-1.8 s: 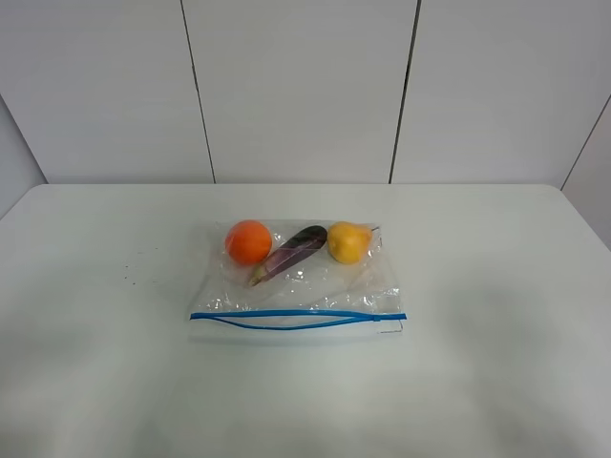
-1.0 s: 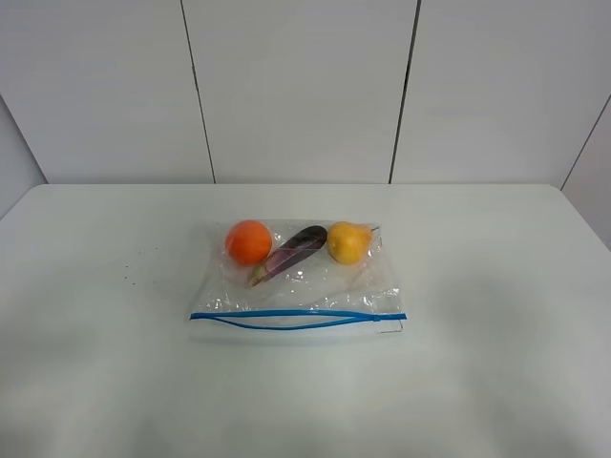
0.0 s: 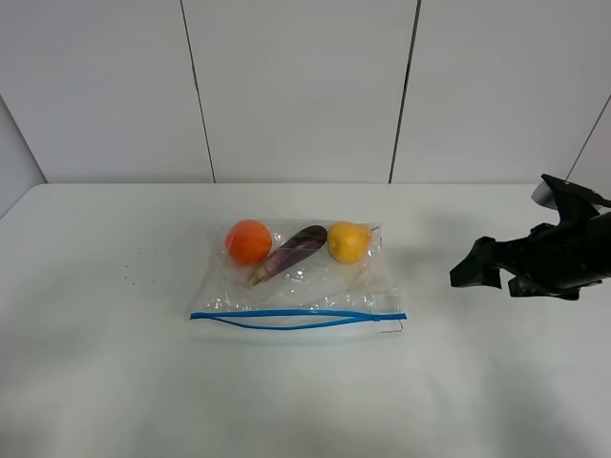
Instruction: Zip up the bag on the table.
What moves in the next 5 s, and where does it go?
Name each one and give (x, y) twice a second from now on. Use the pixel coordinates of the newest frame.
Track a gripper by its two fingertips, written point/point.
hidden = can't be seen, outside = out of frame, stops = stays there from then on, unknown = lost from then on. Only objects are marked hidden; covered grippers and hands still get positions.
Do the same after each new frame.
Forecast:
clear zip bag with blue zipper holding produce: (298, 274) (298, 274) (298, 274) (298, 274) (298, 274) (298, 274) (298, 273) (296, 271) (294, 267) (292, 262) (293, 258)
right gripper: (451, 279)/(510, 289) (421, 263)/(446, 287) (412, 268)/(433, 295) (381, 277)/(405, 300) (362, 281)/(387, 303) (360, 278)/(383, 303) (360, 276)/(379, 302) (365, 283)/(376, 299) (368, 285)/(373, 295) (368, 284)/(372, 291) (367, 277)/(370, 284)

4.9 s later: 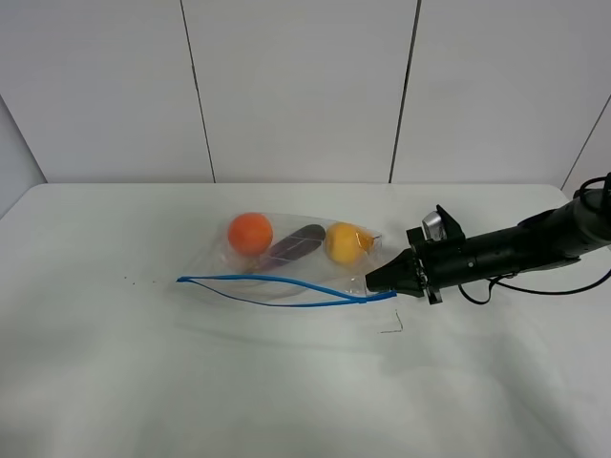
clear zip bag with blue zipper holding produce: (291, 260) (301, 249) (305, 244) stops
left gripper: outside (45, 148)/(40, 172) (135, 174)/(135, 198) (284, 226)/(288, 252) (351, 233)/(351, 277) (368, 236)/(366, 286) (362, 234)/(361, 284) (363, 235)/(363, 281) (370, 243)/(369, 278) (369, 248)/(368, 272) (367, 252)/(366, 267)
right gripper: (366, 281)/(369, 288) (372, 256)/(375, 264) (374, 245)/(377, 254) stops

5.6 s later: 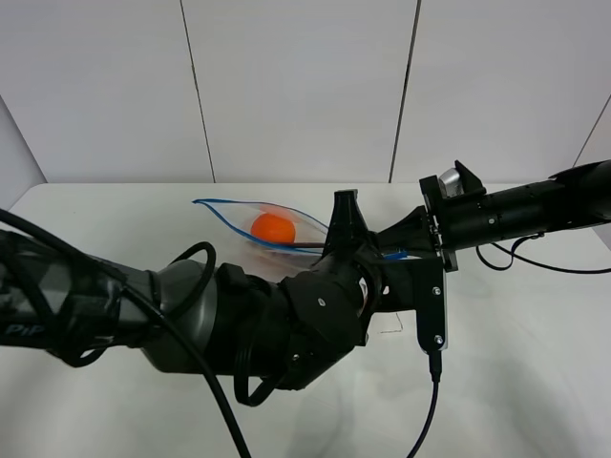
left gripper: (366, 257)/(366, 262) (370, 259)/(370, 262) (369, 258)/(369, 261) (367, 257)/(367, 261) (366, 257)/(366, 260) (359, 251)/(359, 255) (332, 236)/(332, 240) (294, 223)/(294, 227) (256, 209)/(256, 213) (224, 200)/(224, 204) (216, 198)/(216, 202)

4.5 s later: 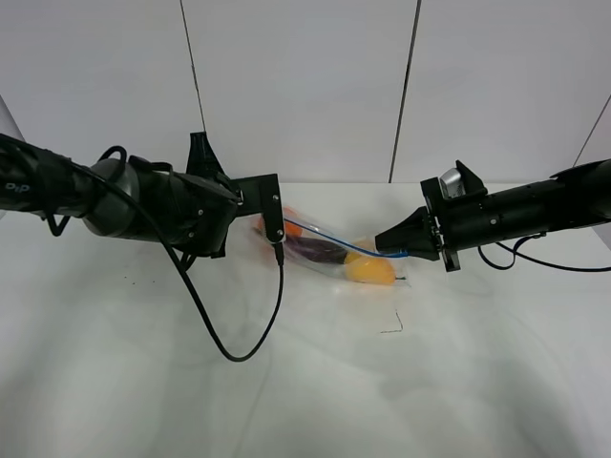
left gripper: (224, 200)/(224, 204) (216, 199)/(216, 202) (203, 187)/(208, 216) (203, 180)/(211, 218) (204, 176)/(205, 210) (148, 153)/(142, 188) (52, 147)/(54, 192) outside outside outside outside

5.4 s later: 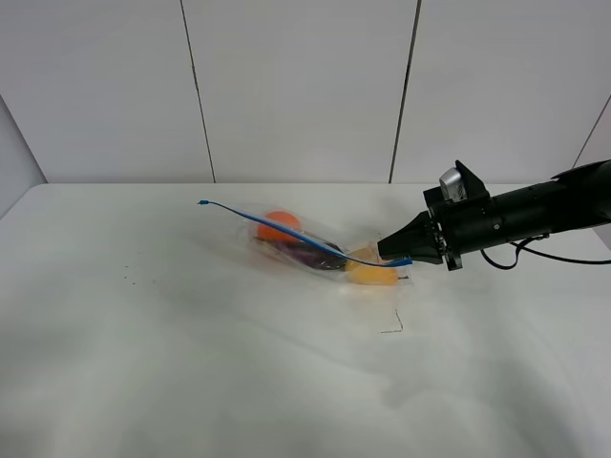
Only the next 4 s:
clear zip bag with blue zipper holding produce: (310, 246) (307, 253) (305, 255) (305, 290) (305, 302) stops
right gripper: (377, 246)/(381, 255) (371, 242)/(390, 267) (373, 247)/(401, 272) (448, 248)/(501, 248) (508, 265)/(565, 270) (555, 292)/(599, 311) (604, 323)/(609, 339) outside outside

